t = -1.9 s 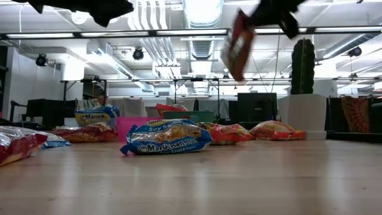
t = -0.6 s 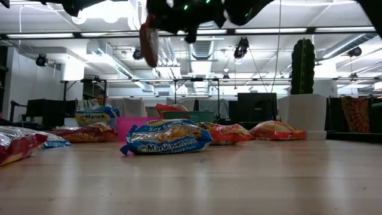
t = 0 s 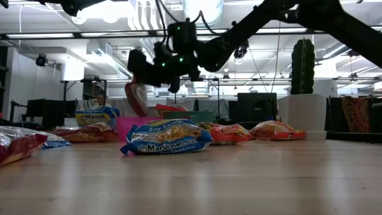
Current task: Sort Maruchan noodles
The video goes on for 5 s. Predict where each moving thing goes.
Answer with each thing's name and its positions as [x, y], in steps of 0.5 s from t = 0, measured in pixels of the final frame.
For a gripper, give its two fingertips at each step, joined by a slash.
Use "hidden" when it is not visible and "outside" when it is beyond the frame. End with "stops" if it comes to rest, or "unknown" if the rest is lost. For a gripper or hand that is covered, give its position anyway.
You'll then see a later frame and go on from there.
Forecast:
red ramen packet: [137, 97] [133, 105] [130, 114] [127, 122] stops
robot's left gripper: outside outside outside [115, 7]/[115, 5] [131, 32]/[131, 31] [123, 75]/[124, 73] [84, 106]/[86, 105] [85, 118]/[89, 120] [88, 128]/[93, 135] [87, 131]/[87, 131] [94, 94]/[94, 94]
robot's right gripper: [138, 81]/[138, 81] [136, 103]/[137, 103] [134, 96]/[142, 100] [160, 67]/[166, 69] [194, 73]/[197, 75] [214, 78]/[216, 81] [211, 59]/[213, 63] [210, 67]/[213, 70] [210, 68]/[212, 72] [210, 68]/[212, 71] [197, 59]/[201, 64]

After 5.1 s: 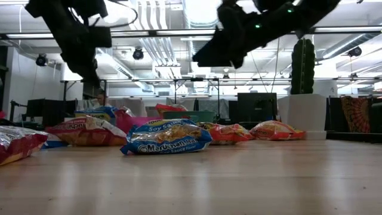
red ramen packet: [87, 132] [87, 132] [87, 132] [89, 129] [94, 121] [100, 112] [104, 111] [106, 121] [109, 130] [108, 131] [114, 124]
robot's left gripper: [98, 87]/[98, 87] [98, 86]/[98, 86] [93, 109]/[86, 106] [91, 133]/[84, 135] [94, 129]/[93, 129] [116, 94]/[116, 94] [119, 82]/[119, 82] [103, 104]/[103, 104] [119, 102]/[111, 99] [128, 124]/[120, 125] [128, 108]/[128, 108]
robot's right gripper: [190, 59]/[195, 64] [149, 78]/[157, 78] [139, 96]/[147, 92] [140, 97]/[148, 94] [139, 95]/[148, 94] [124, 102]/[134, 100] [106, 112]/[117, 109] [112, 117]/[122, 112] [129, 97]/[136, 96] [132, 100]/[138, 100] [136, 106]/[142, 105]

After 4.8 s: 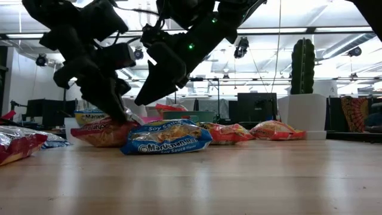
red ramen packet: [108, 131] [123, 114] [127, 110] [136, 94] [142, 83] [138, 76] [140, 65] [154, 76] [155, 94] [153, 103] [152, 109]
robot's left gripper: [125, 120]/[125, 120] [133, 89]/[133, 89] [137, 77]/[137, 77] [143, 24]/[143, 24] [141, 18]/[141, 18] [139, 18]/[139, 18] [124, 9]/[124, 9] [119, 11]/[119, 11] stops
robot's right gripper: [136, 105]/[142, 105] [137, 107]/[143, 106] [133, 108]/[136, 107] [148, 94]/[148, 94] [150, 79]/[150, 79] [140, 68]/[140, 68] [145, 60]/[145, 60] [160, 72]/[160, 72] [157, 92]/[157, 92] [156, 99]/[159, 101] [150, 94]/[156, 97]

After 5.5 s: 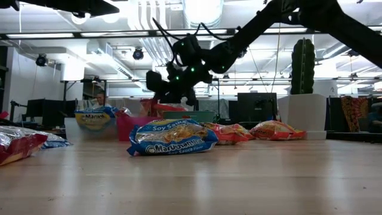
robot's left gripper: [119, 11]/[119, 11] [119, 11]/[119, 11] [119, 12]/[119, 12] [127, 25]/[127, 25] [134, 51]/[134, 51] [141, 66]/[141, 66] [151, 76]/[151, 76] [164, 91]/[164, 89] [170, 117]/[168, 109] [173, 128]/[174, 122] [172, 134]/[172, 128]
robot's right gripper: [156, 101]/[161, 102] [153, 101]/[159, 103] [161, 79]/[169, 82] [182, 75]/[188, 79] [209, 101]/[213, 103] [239, 111]/[240, 114] [212, 93]/[214, 100] [206, 95]/[207, 101] [200, 144]/[200, 144] [204, 158]/[204, 158] [202, 156]/[202, 156]

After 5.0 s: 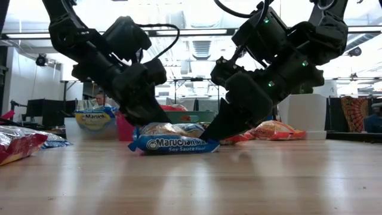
blue soy sauce ramen packet: [174, 139] [171, 107] [168, 76] [149, 62] [117, 71] [94, 90] [88, 100] [85, 106] [86, 109] [89, 110] [90, 110]
robot's left gripper: [172, 134]/[172, 128] [170, 133]/[170, 132] [170, 81]/[170, 81] [152, 42]/[152, 42] [124, 71]/[124, 71] [96, 86]/[96, 86] [86, 93]/[86, 93] [87, 99]/[87, 99] [92, 110]/[92, 110] [95, 109]/[95, 109] [96, 115]/[96, 115]
robot's right gripper: [202, 156]/[202, 156] [198, 126]/[198, 126] [211, 47]/[211, 47] [216, 27]/[216, 27] [215, 38]/[215, 38] [219, 52]/[219, 52] stops

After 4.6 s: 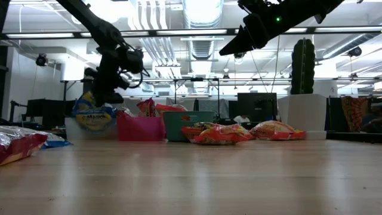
blue soy sauce ramen packet: [91, 108] [90, 110] [89, 112] [90, 115] stops
robot's left gripper: [98, 106]/[98, 106] [94, 117]/[94, 117] [95, 102]/[95, 102] [84, 99]/[84, 99] [86, 114]/[86, 114] [105, 89]/[105, 89] [143, 41]/[143, 41] [147, 31]/[147, 31] [147, 36]/[147, 36] [154, 43]/[154, 43] [155, 44]/[155, 44]
robot's right gripper: [219, 53]/[219, 53] [219, 53]/[219, 53] [219, 53]/[219, 53] [219, 53]/[219, 53] [219, 53]/[219, 53] [220, 56]/[220, 56] [226, 61]/[226, 61] [231, 37]/[231, 37] [269, 95]/[269, 95] [259, 104]/[266, 105] [264, 129]/[277, 125]

